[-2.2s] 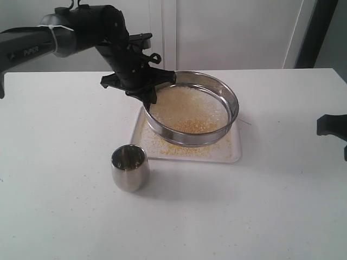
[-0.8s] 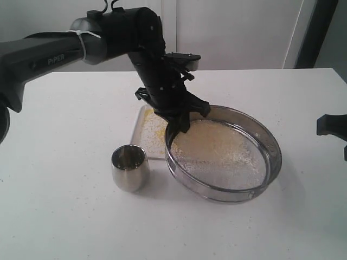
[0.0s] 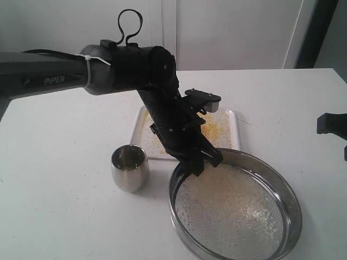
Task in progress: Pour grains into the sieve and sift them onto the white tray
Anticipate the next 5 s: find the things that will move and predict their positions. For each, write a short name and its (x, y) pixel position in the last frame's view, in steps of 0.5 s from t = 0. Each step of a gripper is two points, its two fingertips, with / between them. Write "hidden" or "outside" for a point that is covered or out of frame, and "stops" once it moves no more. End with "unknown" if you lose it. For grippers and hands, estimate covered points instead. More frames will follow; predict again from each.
round metal sieve: (235, 206) (233, 208) (232, 210) stops
robot's left gripper: (197, 166)/(206, 170) (196, 179)/(205, 183) (197, 172)/(205, 176) (197, 170)/(206, 175) (197, 170)/(206, 174) (191, 160)/(218, 173) (194, 144)/(220, 156) (206, 128)/(208, 129) (185, 98)/(186, 98) (114, 78)/(116, 78) (68, 83)/(70, 83)

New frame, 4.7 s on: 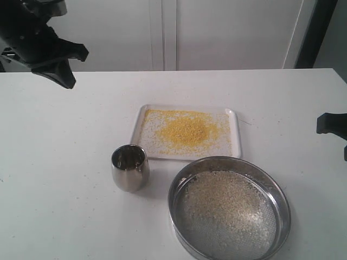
robot's left gripper: (76, 82)/(78, 82) (71, 73)/(73, 72) (72, 64)/(74, 64) (52, 55)/(55, 56) (39, 78)/(41, 78) (11, 102)/(13, 102) outside outside outside outside outside

